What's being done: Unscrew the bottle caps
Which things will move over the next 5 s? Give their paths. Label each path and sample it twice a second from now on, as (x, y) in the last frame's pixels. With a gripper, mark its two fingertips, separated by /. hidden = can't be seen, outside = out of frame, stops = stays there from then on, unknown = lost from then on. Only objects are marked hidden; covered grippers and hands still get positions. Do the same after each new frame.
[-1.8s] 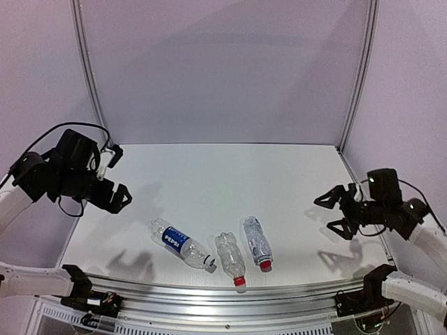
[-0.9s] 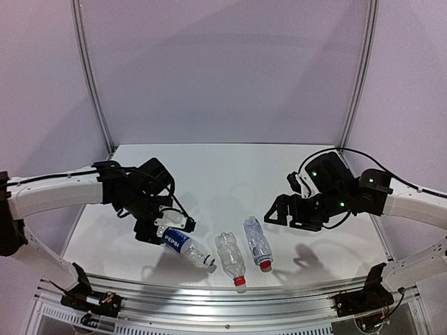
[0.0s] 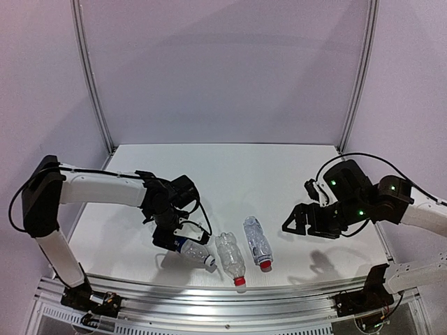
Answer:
Pepsi bottle with blue label: (181, 244) (186, 241) (175, 241) (172, 221) (169, 203) (167, 190) (169, 196) (170, 203) (170, 205) stops
white bottle cap: (211, 263) (221, 248) (208, 244) (204, 216) (200, 182) (191, 150) (191, 151) (197, 158) (199, 162) stops
left gripper: (175, 251)/(186, 233) (179, 244)/(185, 232) (165, 244)/(172, 232) (163, 229)/(165, 216) (166, 213)/(162, 200) (173, 200)/(162, 189) (176, 205)/(164, 194) (176, 212)/(165, 199) (175, 214)/(165, 202) stops
right gripper: (282, 230)/(308, 233) (288, 231)/(314, 235) (284, 231)/(310, 235) (280, 217)/(304, 225) (269, 197)/(290, 209) (244, 162)/(262, 176) (218, 144)/(231, 159) (206, 141)/(218, 155) (194, 150)/(205, 161) (192, 156)/(202, 166) (193, 154)/(203, 165)

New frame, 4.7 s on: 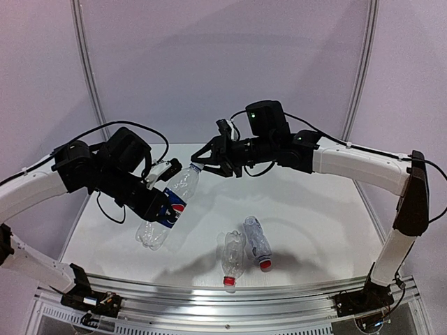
Pepsi bottle with blue label: (170, 207) (169, 205) (170, 204) (175, 205) (176, 205) (178, 206) (183, 203) (183, 196) stops
white bottle cap: (198, 165) (199, 161) (201, 161) (206, 167) (207, 167) (208, 165) (211, 157) (212, 153) (213, 153) (214, 158) (214, 158)
left gripper: (175, 216)/(164, 203) (175, 214)/(164, 201) (176, 214)/(165, 200) (180, 216)/(170, 202) (181, 216)/(171, 201) (184, 216)/(173, 201) (190, 212)/(177, 197) (189, 207)/(177, 192) (188, 206)/(177, 190) (186, 209)/(177, 193) (185, 209)/(176, 193)
right gripper: (191, 158)/(202, 167) (193, 151)/(204, 163) (197, 150)/(209, 163) (202, 160)/(217, 173) (199, 161)/(211, 171) (203, 160)/(212, 168) (209, 152)/(216, 161) (213, 142)/(225, 157) (217, 135)/(234, 155) (206, 145)/(221, 161) (204, 150)/(217, 164)

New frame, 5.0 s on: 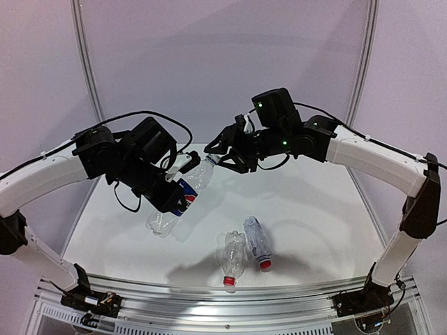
Pepsi bottle with blue label: (181, 196) (180, 199) (181, 201) (182, 203) (174, 198) (171, 195) (169, 200) (164, 204) (160, 204) stops
white bottle cap: (214, 158) (214, 161) (215, 161) (219, 156) (208, 157) (203, 156) (201, 163) (194, 168) stops
left gripper: (185, 209)/(176, 193) (185, 211)/(175, 195) (186, 213)/(175, 196) (187, 215)/(175, 197) (180, 209)/(169, 193) (175, 207)/(166, 191) (172, 212)/(164, 196) (167, 214)/(159, 199) (165, 214)/(155, 200) stops
right gripper: (204, 150)/(217, 164) (205, 154)/(217, 166) (206, 152)/(219, 164) (205, 141)/(223, 158) (211, 130)/(230, 155) (200, 143)/(218, 162) (192, 155)/(205, 169) (187, 163)/(198, 174) (184, 159)/(199, 173) stops

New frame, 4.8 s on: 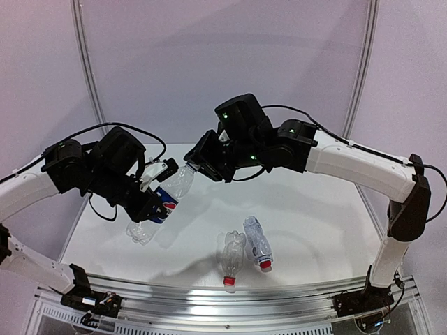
Pepsi bottle with blue label: (161, 204) (160, 211) (152, 210) (154, 199) (150, 195) (152, 196) (156, 199) (162, 205) (161, 195) (158, 191) (159, 187)
white bottle cap: (193, 165) (192, 168) (186, 158) (185, 154) (180, 155) (183, 158) (187, 161) (197, 162) (195, 148) (190, 152) (190, 150)
left gripper: (166, 214)/(156, 200) (166, 221)/(154, 207) (156, 221)/(146, 203) (158, 211)/(148, 195) (154, 206)/(144, 190) (156, 207)/(147, 192) (159, 209)/(150, 194) (166, 214)/(155, 199) (166, 205)/(155, 190) (162, 202)/(153, 187) (162, 198)/(154, 183)
right gripper: (184, 158)/(198, 170) (183, 160)/(197, 172) (177, 147)/(192, 160) (194, 136)/(217, 156) (185, 140)/(208, 158) (181, 149)/(200, 163) (182, 157)/(195, 167) (194, 156)/(201, 166) (195, 144)/(209, 157) (198, 124)/(219, 143) (188, 143)/(207, 160)

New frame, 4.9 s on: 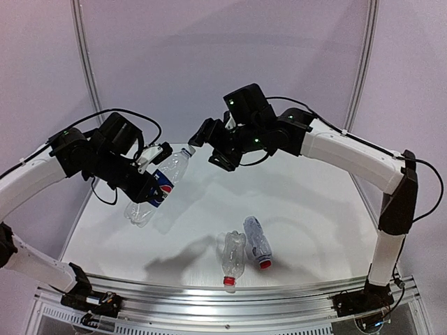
Pepsi bottle with blue label: (159, 187) (159, 188) (159, 189) (160, 192) (161, 195) (162, 197) (160, 194) (159, 193) (159, 197) (158, 197) (155, 195)
white bottle cap: (190, 150) (189, 151) (188, 153) (190, 154) (193, 155) (195, 157) (191, 156) (189, 155) (191, 154) (219, 198) (265, 237)
left gripper: (162, 198)/(154, 183) (162, 198)/(154, 184) (161, 199)/(153, 185) (163, 201)/(154, 187) (165, 205)/(156, 190) (167, 207)/(157, 192) (164, 204)/(155, 190) (164, 203)/(154, 189) (165, 207)/(154, 192) (162, 208)/(152, 191) (159, 205)/(149, 190)
right gripper: (189, 142)/(209, 161) (186, 146)/(201, 160) (184, 149)/(194, 159) (184, 143)/(196, 154) (184, 135)/(201, 149) (185, 127)/(206, 146) (184, 140)/(202, 156) (183, 151)/(195, 161) (186, 149)/(195, 157) (191, 143)/(206, 154) (208, 150)/(233, 165)

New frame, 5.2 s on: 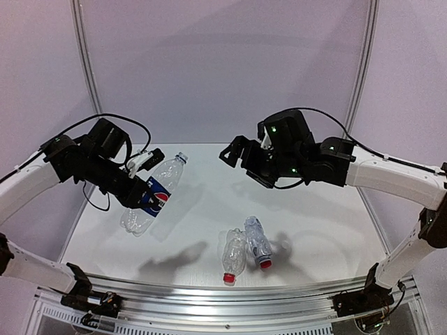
Pepsi bottle with blue label: (154, 195) (165, 216) (170, 225) (172, 224) (174, 220) stops
white bottle cap: (285, 244) (306, 256) stops
clear unlabeled bottle with red cap: (234, 254) (234, 254) (234, 254) (234, 254) (234, 254) (233, 254) (232, 255) (229, 254) (229, 254) (228, 249) (220, 213)
left gripper: (157, 204)/(148, 190) (169, 225)/(158, 213) (174, 234)/(163, 223) (178, 225)/(160, 218) (178, 212)/(156, 208) (172, 208)/(151, 207) (162, 213)/(145, 217) (157, 217)/(141, 223) (158, 220)/(141, 227) (160, 222)/(141, 230) (162, 217)/(139, 228)
right gripper: (219, 156)/(247, 173) (257, 202)/(283, 210) (252, 240)/(277, 241) (251, 251)/(275, 251) (250, 253)/(273, 252) (238, 241)/(262, 243) (222, 240)/(245, 245) (217, 240)/(239, 246) (217, 242)/(240, 247) (217, 237)/(239, 243) (217, 196)/(234, 209)

